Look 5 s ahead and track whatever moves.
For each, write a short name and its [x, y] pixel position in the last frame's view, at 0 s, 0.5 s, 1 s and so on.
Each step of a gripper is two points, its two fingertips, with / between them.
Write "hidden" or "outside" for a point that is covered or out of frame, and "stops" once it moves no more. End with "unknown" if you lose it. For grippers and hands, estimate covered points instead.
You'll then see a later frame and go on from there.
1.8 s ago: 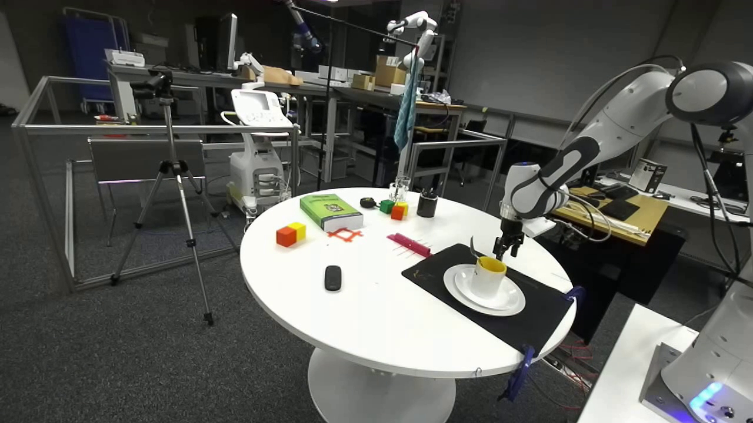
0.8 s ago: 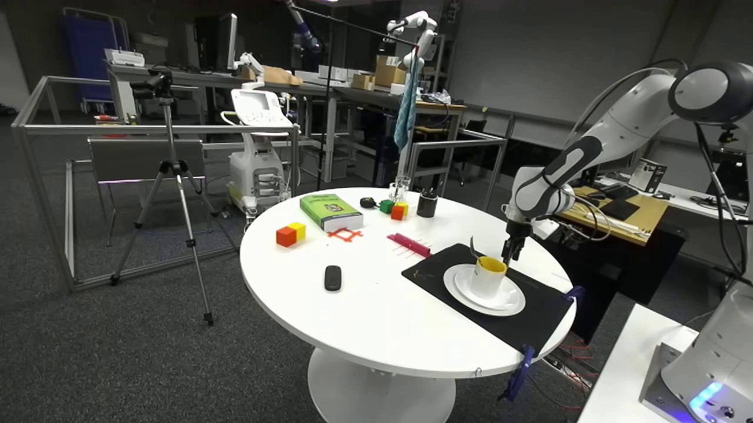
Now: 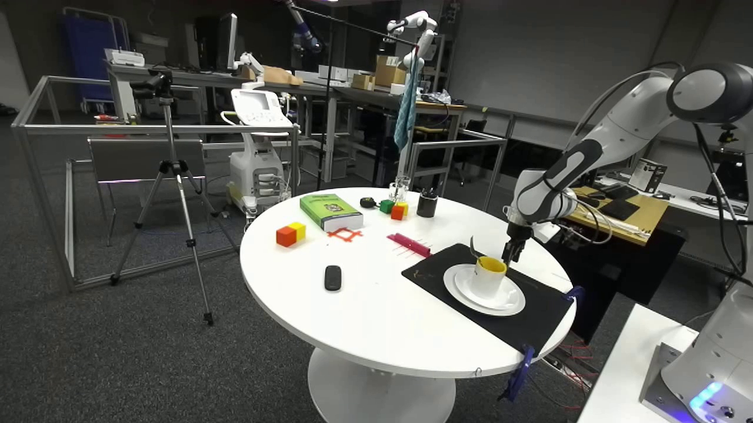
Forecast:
table knife: [507, 273] [507, 273] [507, 273] [507, 273] [507, 273] [506, 264] [501, 246] [492, 231] [484, 221] [477, 220] [475, 226]
gripper: [514, 261]/[505, 269] [515, 264]/[507, 272] [517, 267]/[509, 275] [515, 271]/[511, 276] [513, 273]/[512, 274] [512, 268]/[511, 269] [507, 246]/[506, 247] [493, 231]/[491, 232] [488, 222]/[486, 223] [481, 220]/[479, 221] [476, 227]/[475, 229]

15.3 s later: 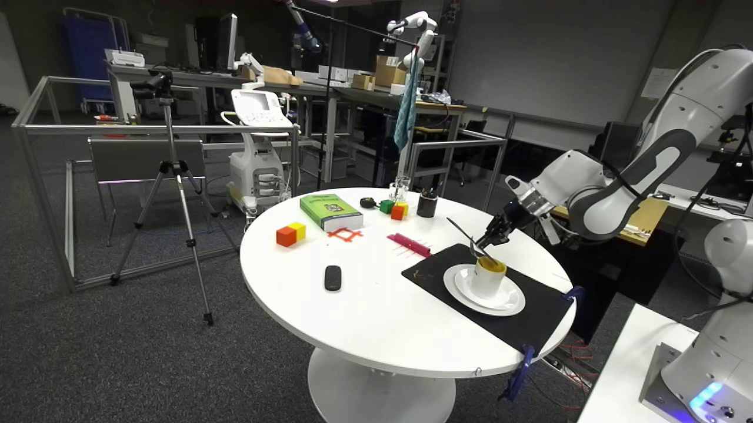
table knife: [473, 242] [473, 247] [475, 251] [477, 253] [480, 253] [483, 253] [487, 253] [489, 258] stops
gripper: [477, 245]/[477, 248] [476, 249]/[476, 251] [477, 251]/[478, 254] [479, 251]/[481, 254] [485, 252]/[486, 255] [487, 254]/[489, 257] [489, 253]/[491, 256] [492, 262]/[494, 265] [489, 263]/[494, 270] [489, 251]/[501, 266] [492, 237]/[506, 253]

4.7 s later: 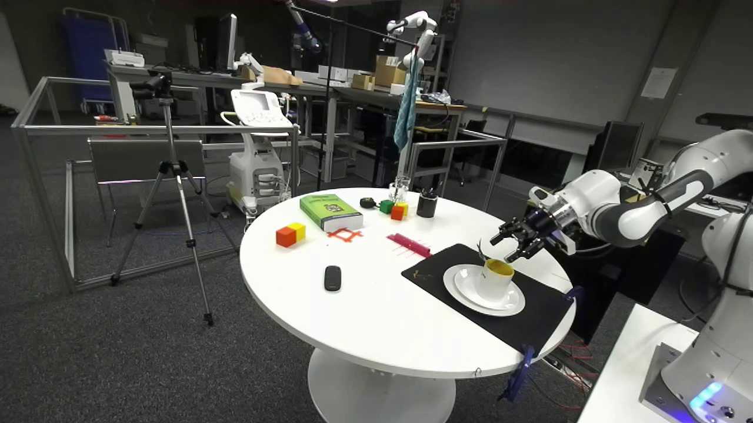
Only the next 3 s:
gripper: [490, 244]/[504, 261] [493, 231]/[506, 245] [499, 225]/[505, 236] [513, 216]/[514, 228] [521, 205]/[519, 218] stops

